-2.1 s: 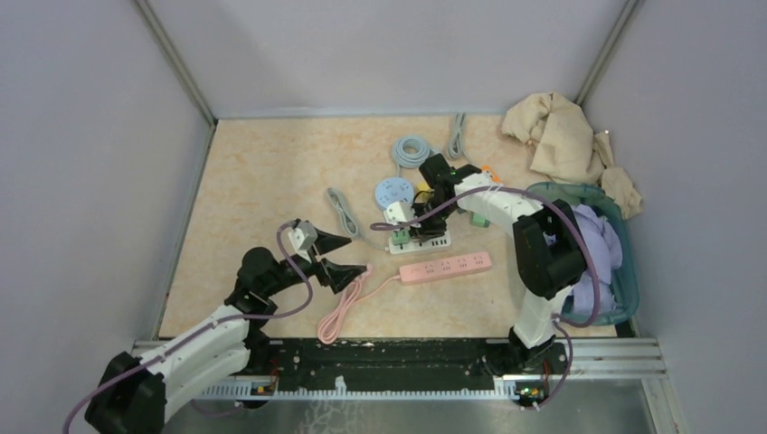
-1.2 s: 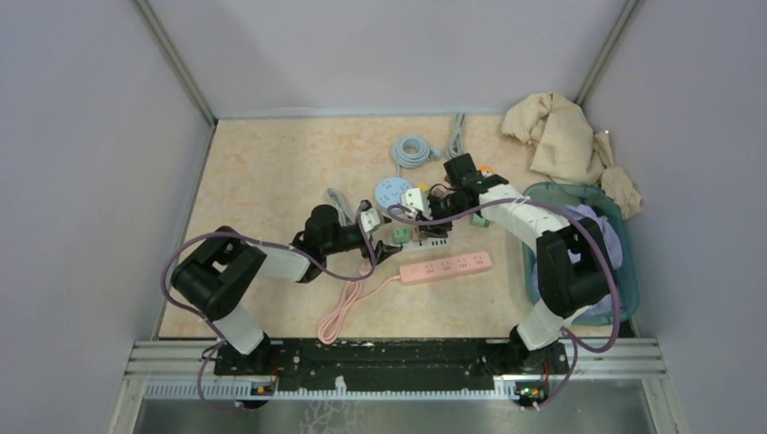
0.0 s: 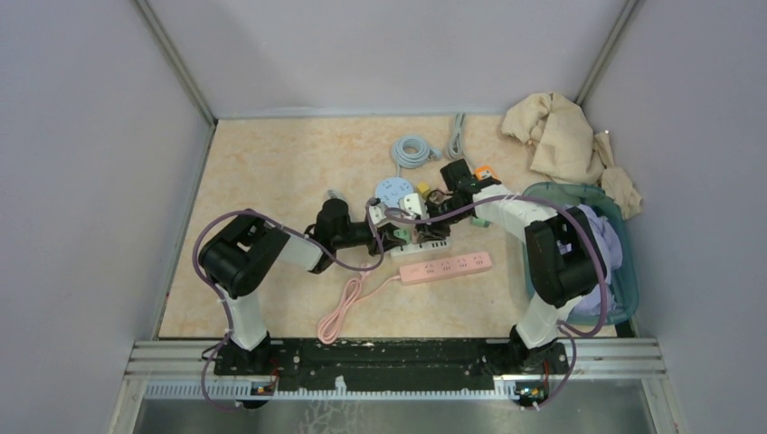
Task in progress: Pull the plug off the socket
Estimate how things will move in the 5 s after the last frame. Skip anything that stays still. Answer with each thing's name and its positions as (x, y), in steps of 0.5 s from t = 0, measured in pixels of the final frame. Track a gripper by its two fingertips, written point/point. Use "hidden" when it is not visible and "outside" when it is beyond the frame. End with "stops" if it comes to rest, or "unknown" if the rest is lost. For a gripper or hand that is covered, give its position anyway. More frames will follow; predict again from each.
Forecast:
pinkish-brown plug: (416, 236) (416, 237) (416, 238) (416, 238) (416, 239) (418, 226) (435, 206) (444, 208) (446, 210) (446, 210) hidden
robot's left gripper: (404, 233)/(407, 242) (403, 233)/(406, 242) (401, 236)/(403, 244) (401, 237)/(403, 245) (400, 237)/(402, 245) (399, 237)/(402, 246) (400, 237)/(402, 246) (396, 235)/(401, 250) (386, 224)/(394, 245) (367, 233)/(379, 258) (348, 250)/(365, 272)
robot's right gripper: (416, 241)/(414, 233) (419, 240)/(418, 232) (414, 243)/(412, 235) (420, 242)/(418, 234) (415, 243)/(413, 235) (417, 231)/(416, 223) (434, 207)/(436, 201) (439, 210)/(447, 202) (438, 196)/(451, 181) (424, 230)/(424, 206) (410, 246)/(408, 223)

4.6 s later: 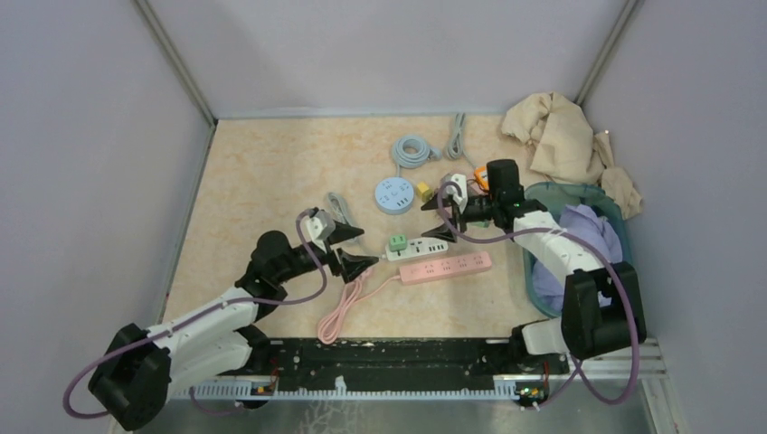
robot's left gripper: (364, 232)/(378, 258) (346, 249)/(363, 270) (343, 253)/(361, 271) (343, 253)/(361, 271) (357, 253)/(372, 278) (381, 239)/(392, 265) (389, 245)/(397, 269) (395, 246)/(401, 265) stops
robot's right gripper: (421, 233)/(420, 209) (409, 247)/(407, 224) (403, 249)/(402, 227) (391, 245)/(391, 237) (393, 247)/(392, 238) (398, 249)/(397, 241) (398, 249)/(396, 241) (397, 250)/(396, 242) (398, 249)/(396, 241) (397, 253)/(396, 244) (404, 251)/(402, 243)

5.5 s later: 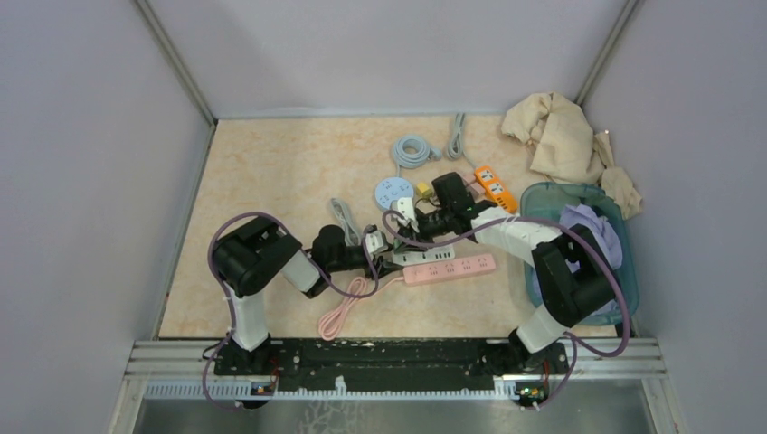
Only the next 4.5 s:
green plug: (401, 245) (423, 228) (435, 223) (442, 228) (449, 233) stops
robot's left gripper: (398, 249)/(402, 265) (397, 250)/(401, 266) (394, 232)/(404, 255) (377, 215)/(394, 240) (356, 229)/(375, 249) (350, 233)/(368, 248) (328, 209)/(349, 226) (298, 171)/(324, 195) (268, 151)/(296, 183) (265, 148)/(290, 184)
robot's right gripper: (396, 248)/(395, 240) (417, 234)/(417, 226) (444, 206)/(447, 198) (457, 202)/(461, 196) (459, 208)/(468, 198) (477, 193)/(489, 183) (489, 172)/(512, 150) (505, 124)/(543, 97) (518, 95)/(564, 68) (525, 97)/(576, 69)

